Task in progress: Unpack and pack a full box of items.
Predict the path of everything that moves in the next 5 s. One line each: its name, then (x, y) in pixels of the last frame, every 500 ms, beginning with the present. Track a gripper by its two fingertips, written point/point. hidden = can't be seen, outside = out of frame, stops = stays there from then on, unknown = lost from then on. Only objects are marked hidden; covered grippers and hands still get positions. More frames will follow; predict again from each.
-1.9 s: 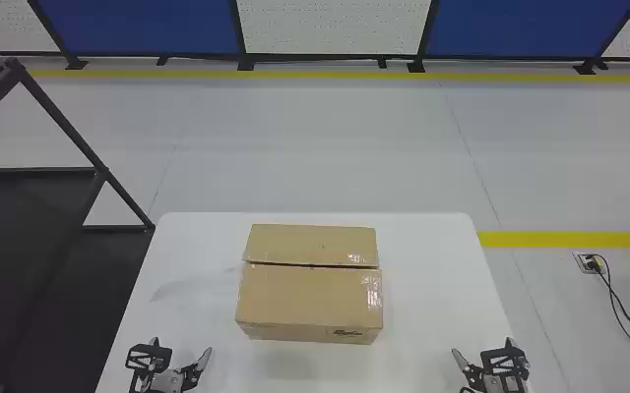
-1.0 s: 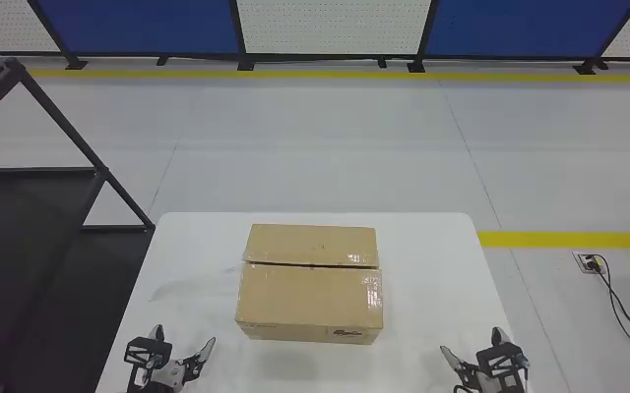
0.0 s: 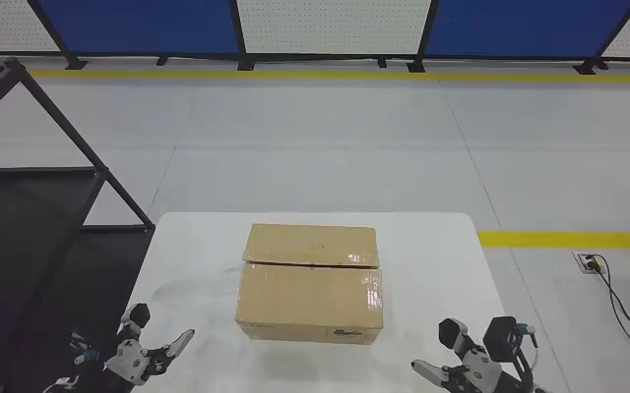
brown cardboard box: (309, 284) (309, 284) (309, 284) (309, 284) (309, 284) (309, 284) (309, 287) (309, 295) stops
robot's left gripper: (139, 305)/(194, 334) (147, 280)/(191, 300) (158, 274)/(195, 292) (185, 274)/(211, 281) (194, 278)/(212, 279) stops
robot's right gripper: (412, 369)/(443, 324) (409, 324)/(405, 295) (397, 294)/(400, 281) (386, 285)/(392, 280) (383, 271)/(383, 274) (388, 276)/(376, 278) (399, 325)/(370, 306) outside/(360, 352) outside/(362, 369) outside/(364, 372) (365, 391)/(360, 367)

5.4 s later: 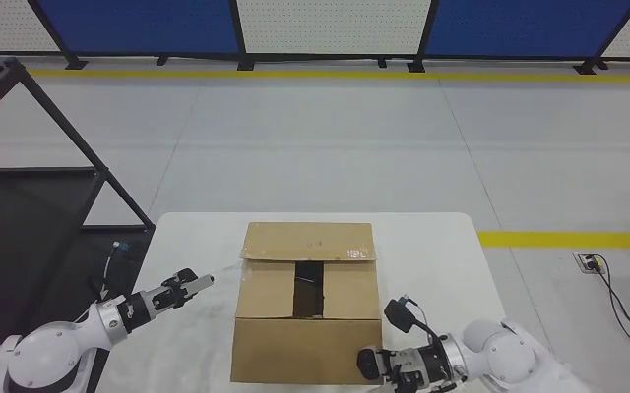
brown cardboard box: (308, 296) (308, 296) (308, 296) (308, 296) (308, 296) (308, 296) (308, 296) (308, 296) (308, 296) (308, 286) (308, 281)
robot's left gripper: (194, 278)/(212, 279) (194, 278)/(212, 279) (194, 278)/(212, 279) (191, 277)/(206, 281) (191, 276)/(196, 289) (185, 274)/(184, 282) (179, 273)/(175, 278) stops
robot's right gripper: outside/(359, 363) (394, 375)/(371, 329) (392, 308)/(374, 298) (400, 259)/(379, 278) (406, 236)/(389, 270) (389, 227)/(380, 269) (380, 220)/(369, 264) (378, 202)/(358, 249) (378, 198)/(355, 245) (364, 159)/(350, 208) (366, 153)/(353, 202)

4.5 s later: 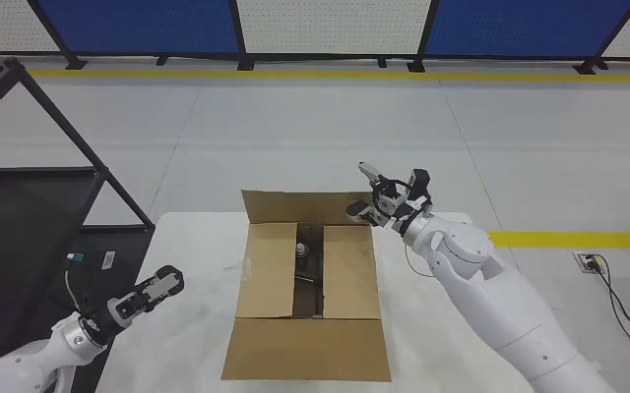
robot's left gripper: (179, 273)/(175, 278) (179, 273)/(175, 278) (179, 273)/(175, 278) (179, 273)/(175, 278) (179, 273)/(175, 278) (179, 273)/(175, 278) (179, 273)/(175, 278) (179, 271)/(177, 274) (168, 278)/(167, 289) (169, 284)/(169, 294) (169, 287)/(169, 298)
robot's right gripper: (364, 159)/(350, 208) (366, 153)/(353, 202) (366, 153)/(354, 201) (362, 157)/(353, 205) (348, 168)/(349, 215) (338, 151)/(334, 197) (307, 174)/(311, 214) (299, 189)/(307, 226) (282, 234)/(307, 264) (278, 244)/(305, 272) (268, 246)/(295, 273)

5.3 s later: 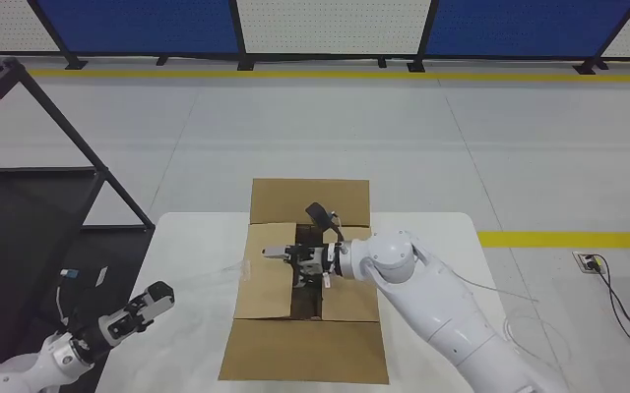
robot's left gripper: (169, 289)/(170, 302) (175, 293)/(177, 306) (165, 291)/(164, 301) (168, 288)/(168, 299) (141, 281)/(128, 280) (138, 282)/(126, 280) (130, 277)/(116, 259) (137, 280)/(117, 260) (156, 275)/(133, 262) (169, 285)/(143, 277) (159, 287)/(119, 269)
robot's right gripper: (263, 248)/(290, 275) (258, 243)/(276, 270) (242, 238)/(259, 268) (231, 233)/(245, 264) (195, 236)/(219, 268) (182, 246)/(212, 276) (177, 256)/(213, 287) (177, 250)/(212, 275) (209, 234)/(233, 261) (203, 253)/(224, 281) (189, 255)/(212, 287)

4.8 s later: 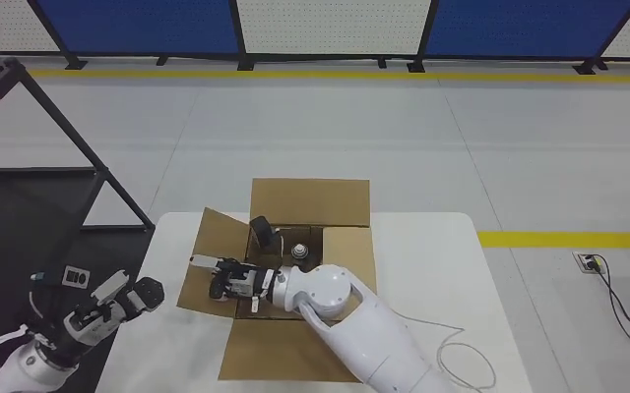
robot's left gripper: (160, 286)/(122, 274) (153, 284)/(117, 260) (138, 282)/(99, 257) (124, 281)/(79, 257) (121, 281)/(75, 258) (123, 280)/(77, 257) (127, 278)/(84, 254) (132, 276)/(91, 252) stops
robot's right gripper: (192, 255)/(214, 285) (184, 259)/(210, 292) (167, 268)/(208, 294) (166, 266)/(208, 293) (170, 265)/(212, 293) (166, 258)/(207, 287) (167, 243)/(203, 270) (168, 257)/(208, 281) (165, 264)/(207, 287) (179, 266)/(218, 292) (170, 268)/(212, 292)

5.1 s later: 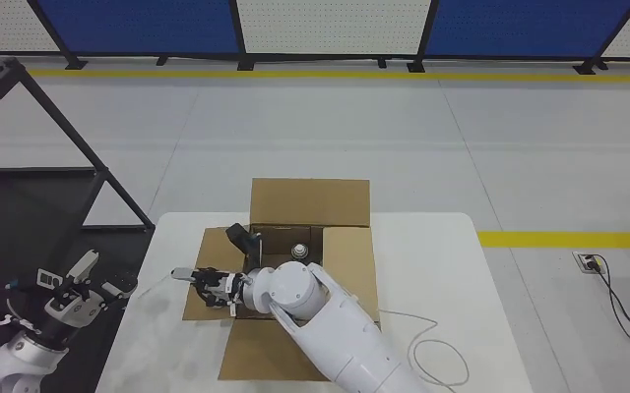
robot's left gripper: (132, 276)/(91, 252) (132, 276)/(91, 252) (132, 276)/(91, 252) (128, 269)/(79, 245) (164, 258)/(133, 241) (239, 268)/(241, 260) (239, 268)/(240, 260) (286, 273)/(308, 254) (312, 283)/(338, 261) (335, 268)/(360, 245) (342, 252)/(367, 230)
robot's right gripper: (171, 269)/(212, 294) (176, 267)/(212, 294) (177, 251)/(209, 271) (233, 243)/(254, 264) (280, 255)/(293, 270) (353, 272)/(355, 289) (350, 273)/(353, 289) (432, 283)/(419, 296) (462, 303)/(442, 312) (433, 305)/(427, 318) (407, 308)/(411, 319)

